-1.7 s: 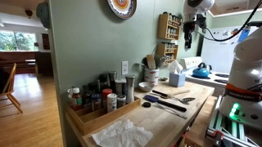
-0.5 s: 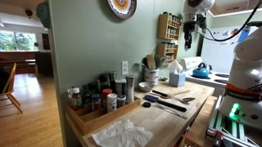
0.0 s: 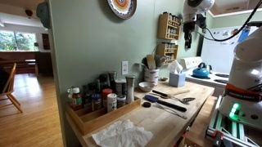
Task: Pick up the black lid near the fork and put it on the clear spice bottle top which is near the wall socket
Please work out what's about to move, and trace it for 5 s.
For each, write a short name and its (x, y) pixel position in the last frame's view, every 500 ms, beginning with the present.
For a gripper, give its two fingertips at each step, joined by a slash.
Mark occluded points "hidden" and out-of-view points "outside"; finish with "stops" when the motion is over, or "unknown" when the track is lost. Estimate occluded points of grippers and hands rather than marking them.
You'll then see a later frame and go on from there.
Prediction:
gripper: (189, 48)/(187, 46) (178, 50)/(181, 49) (158, 52)/(164, 53) (156, 53)/(161, 55) (157, 66)/(163, 69) (153, 79)/(161, 84) (150, 90)/(157, 96) (149, 95)/(156, 101) (147, 94)/(153, 100) (146, 96)/(153, 102) (145, 98)/(151, 105)

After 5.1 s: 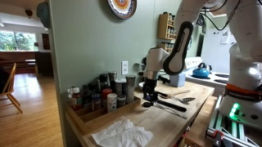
black round lid: (147, 105) (147, 105) (147, 105) (146, 100) (144, 88) (140, 77) (138, 75) (136, 74) (135, 75) (132, 75) (131, 76)
gripper: (145, 99)/(151, 105) (144, 101)/(151, 108) (145, 103)/(148, 107) (144, 99)/(147, 103) (142, 85)/(145, 89) (139, 75)/(139, 78) (138, 74)/(138, 76) (136, 74)/(136, 76) (135, 76)/(134, 78) (133, 79)/(131, 81) (133, 80)/(130, 82)

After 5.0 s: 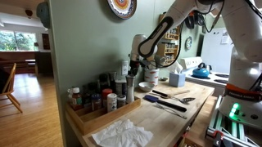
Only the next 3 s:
gripper: (133, 80)/(130, 82) (133, 81)/(131, 83) (133, 80)/(130, 83) (135, 79)/(131, 82) (145, 73)/(141, 75) (161, 65)/(157, 66) (173, 59)/(170, 59)

